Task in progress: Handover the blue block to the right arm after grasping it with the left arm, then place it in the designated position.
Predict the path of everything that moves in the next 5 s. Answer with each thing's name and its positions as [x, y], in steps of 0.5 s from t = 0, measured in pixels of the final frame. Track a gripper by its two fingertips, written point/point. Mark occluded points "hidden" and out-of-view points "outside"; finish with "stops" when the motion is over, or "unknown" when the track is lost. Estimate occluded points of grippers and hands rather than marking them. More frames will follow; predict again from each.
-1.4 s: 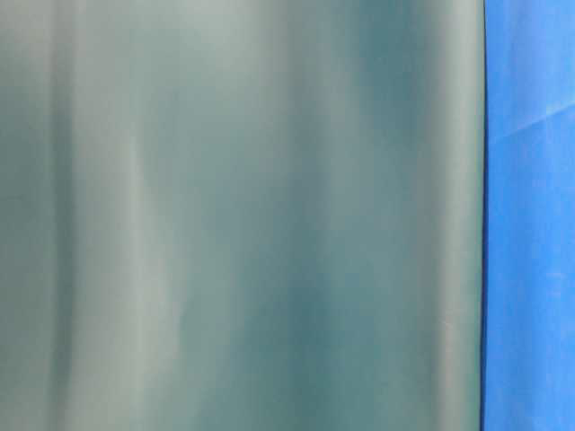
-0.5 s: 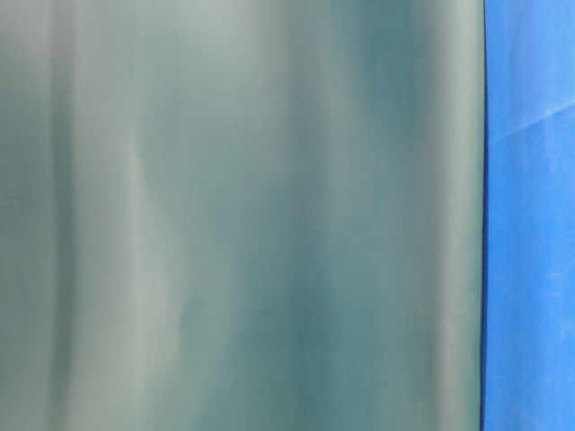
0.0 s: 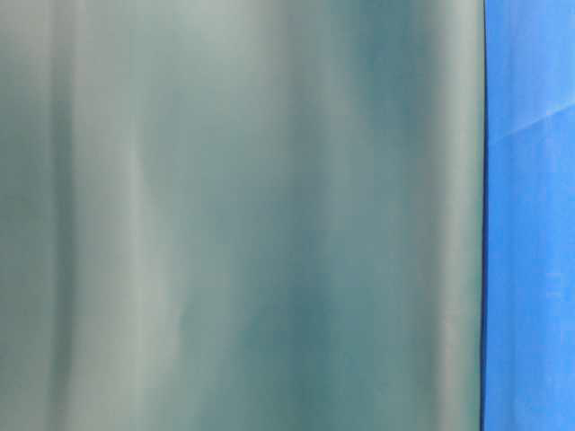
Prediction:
left gripper: outside outside outside [237, 155]/[254, 172] [302, 181]/[311, 193] [367, 207]/[368, 213] [419, 227]/[413, 229] [417, 221]/[411, 223] [434, 215]/[428, 219] [521, 210]/[516, 218] outside

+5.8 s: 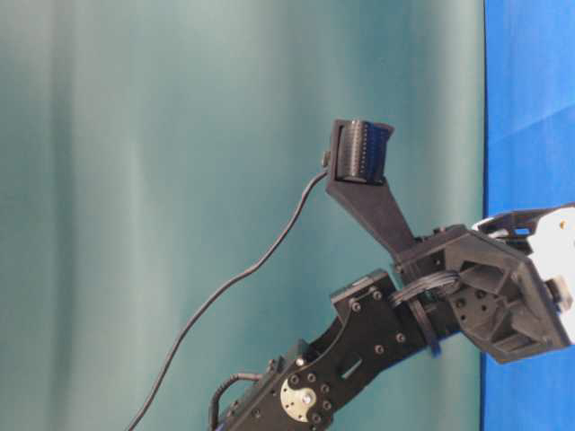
blue block: hidden hidden [562, 230] [472, 238] [351, 248] [350, 248] [349, 249] [282, 245] [214, 241] [180, 237] [177, 237]
left gripper: outside outside [573, 224]/[573, 229] [488, 231]/[486, 235] [372, 241]/[366, 244] [371, 241]/[365, 244] [371, 241]/[365, 244] [296, 234]/[295, 242] [220, 227]/[225, 239] [177, 222]/[195, 234] [174, 221]/[193, 234]

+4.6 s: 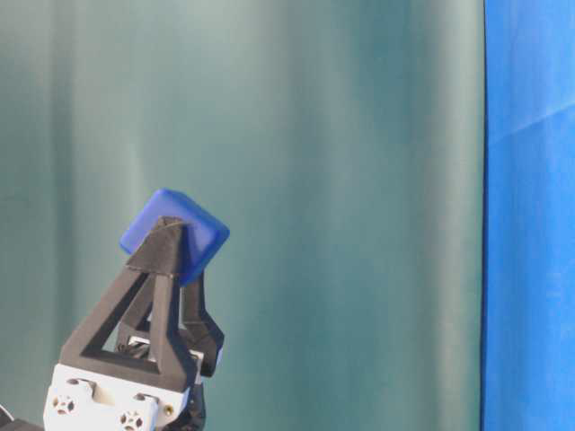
right gripper: outside outside outside outside outside outside outside outside [106, 57]/[208, 40] [120, 187]/[226, 169] [123, 235]/[228, 221]

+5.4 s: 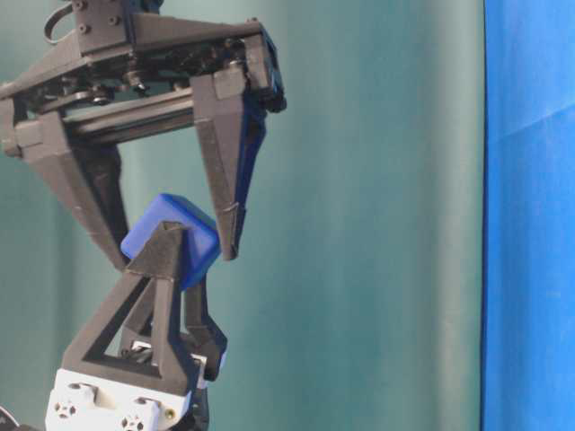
blue block: [172, 241] [174, 242] [174, 243] [171, 236] [161, 204] [141, 119] [135, 93] [141, 78] [156, 57] [162, 49] [162, 49]
left gripper: [172, 225]/[193, 238] [174, 226]/[194, 239] [171, 227]/[196, 238] [167, 228]/[199, 236] [165, 236]/[197, 240] [159, 264]/[192, 259] [158, 270]/[190, 264] stops
right gripper: [125, 270]/[228, 259] [127, 274]/[231, 260] [127, 274]/[231, 260] [127, 270]/[227, 252] [123, 244]/[216, 220] [106, 159]/[195, 133] [101, 134]/[178, 107] [107, 106]/[157, 92] [127, 67]/[142, 74] [139, 61]/[144, 68] [139, 61]/[144, 68]

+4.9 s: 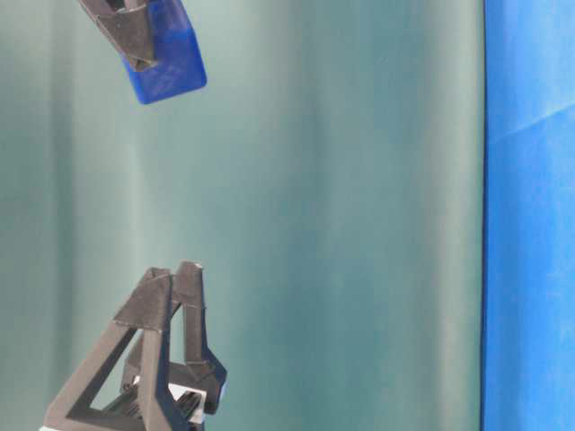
blue block: [162, 49] [162, 49] [169, 46] [236, 21] [258, 9] [271, 11] [327, 50] [451, 131] [544, 187] hidden hidden
right gripper: [139, 61]/[144, 68] [139, 61]/[144, 68] [146, 58]/[152, 65] [214, 45]/[234, 32] [235, 36]/[254, 19] [248, 40]/[268, 23] [306, 84]/[333, 69] [427, 164]/[472, 158] [540, 233]/[573, 233] [573, 266]/[573, 262] [573, 276]/[573, 279]

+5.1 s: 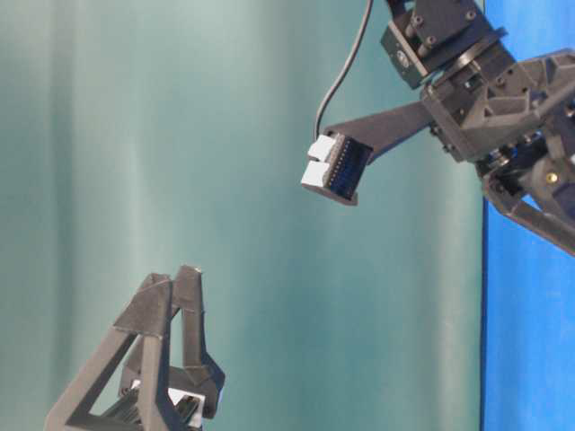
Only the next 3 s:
right gripper: [573, 278]/[573, 283] [567, 271]/[573, 278] [530, 248]/[542, 257] [382, 170]/[391, 178] [238, 93]/[243, 100] [205, 90]/[209, 98] [186, 89]/[190, 96]

